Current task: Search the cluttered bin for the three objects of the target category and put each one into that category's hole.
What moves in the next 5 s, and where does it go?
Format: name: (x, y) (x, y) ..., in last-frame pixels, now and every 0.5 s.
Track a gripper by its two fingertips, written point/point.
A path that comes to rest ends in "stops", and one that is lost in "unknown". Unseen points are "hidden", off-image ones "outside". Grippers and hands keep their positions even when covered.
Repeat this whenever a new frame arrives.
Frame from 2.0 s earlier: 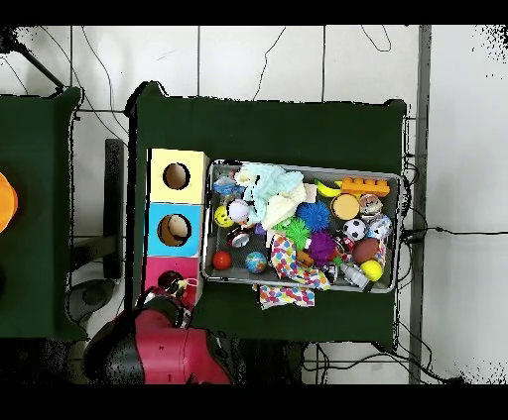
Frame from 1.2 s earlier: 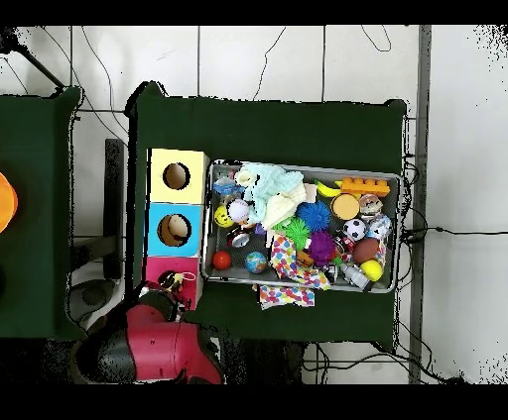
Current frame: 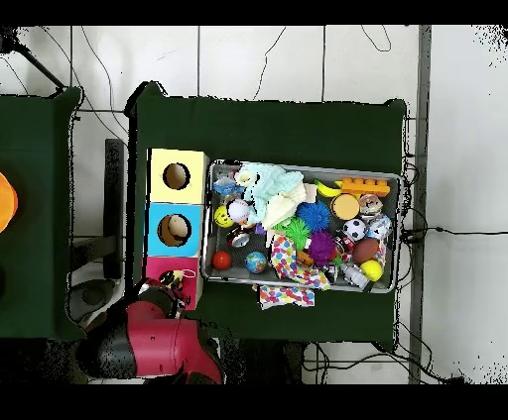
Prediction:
gripper: (181, 278)/(181, 278) (181, 278)/(181, 278) (181, 278)/(181, 278) (181, 278)/(181, 278) (181, 277)/(181, 277) (181, 276)/(181, 276) (182, 276)/(182, 276) (183, 275)/(183, 275) (183, 270)/(188, 273) (175, 259)/(190, 267) (175, 257)/(190, 264)

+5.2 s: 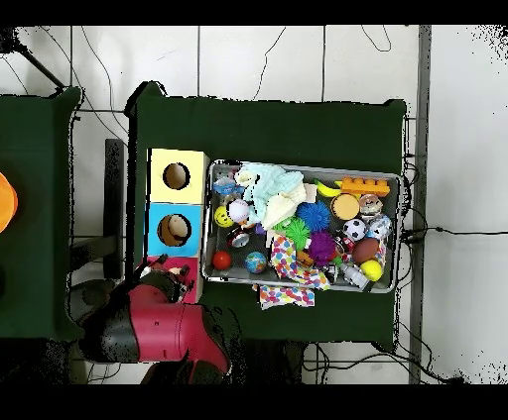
gripper: (175, 258)/(191, 265) (175, 259)/(191, 266) (182, 263)/(182, 263) (180, 264)/(180, 264) (172, 260)/(188, 268) (172, 260)/(188, 268) (169, 264)/(185, 272) (165, 265)/(181, 273) (164, 263)/(180, 271) (162, 258)/(178, 266) (167, 254)/(168, 254)

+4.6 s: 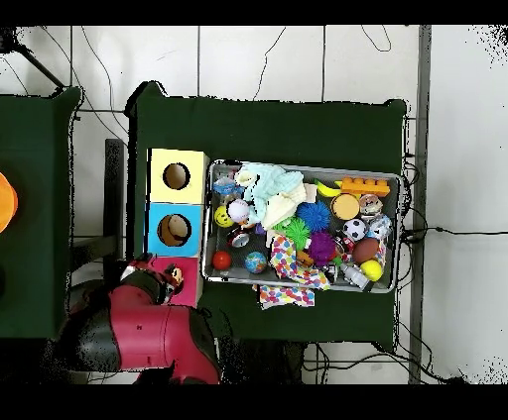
gripper: (162, 256)/(178, 264) (168, 253)/(168, 253) (167, 248)/(167, 248) (174, 246)/(174, 246) (181, 247)/(181, 247) (183, 244)/(183, 244) (186, 245)/(186, 245) (195, 250)/(195, 250) (196, 257)/(196, 257) (196, 259)/(196, 259) (196, 264)/(196, 264)

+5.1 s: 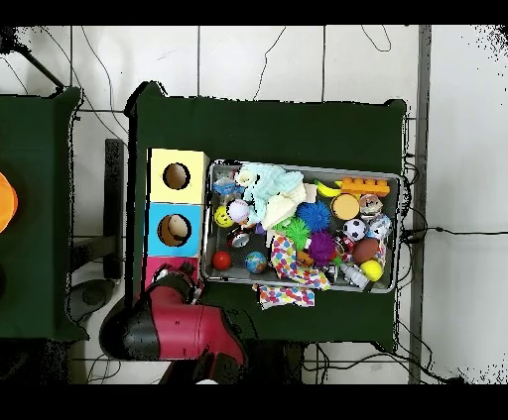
gripper: (196, 265)/(196, 265) (192, 273)/(192, 273) (186, 273)/(186, 273) (184, 273)/(184, 273) (184, 273)/(184, 273) (188, 280)/(188, 280) (189, 281)/(189, 281) (190, 282)/(190, 282) (198, 298)/(198, 298) (200, 323)/(200, 323) (194, 318)/(194, 318)

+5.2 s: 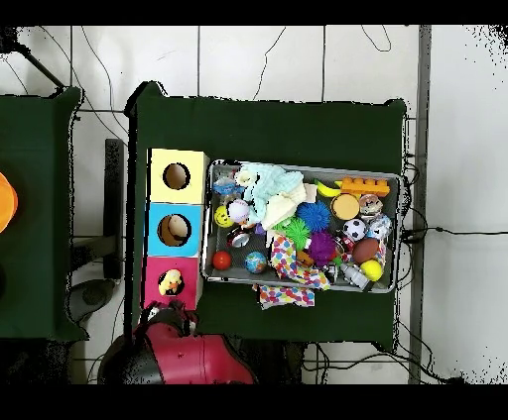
gripper: (185, 302)/(185, 302) (173, 290)/(173, 290) (170, 288)/(170, 288) (161, 296)/(161, 296) (159, 302)/(159, 302) (170, 300)/(170, 300) (173, 297)/(173, 297) (168, 286)/(168, 286) (163, 274)/(163, 274) (165, 266)/(165, 266) (175, 266)/(175, 266)

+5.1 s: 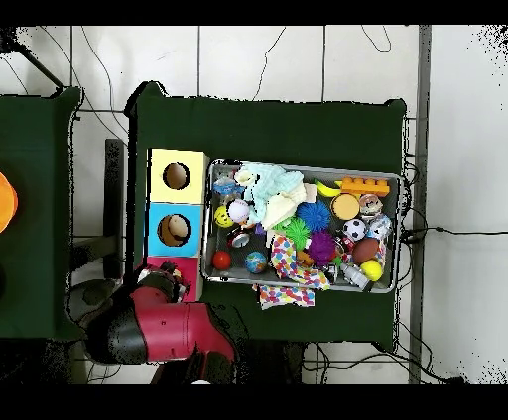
yellow plush duck: (171, 281) (171, 281) hidden hidden hidden hidden (167, 285) (167, 287) stops
gripper: (177, 264)/(177, 264) (182, 260)/(182, 260) (179, 261)/(179, 261) (180, 261)/(180, 261) (180, 262)/(180, 262) (180, 262)/(180, 262) (181, 266)/(181, 266) (185, 281)/(185, 281) (185, 285)/(185, 285) (184, 286)/(184, 286) (177, 288)/(177, 288)

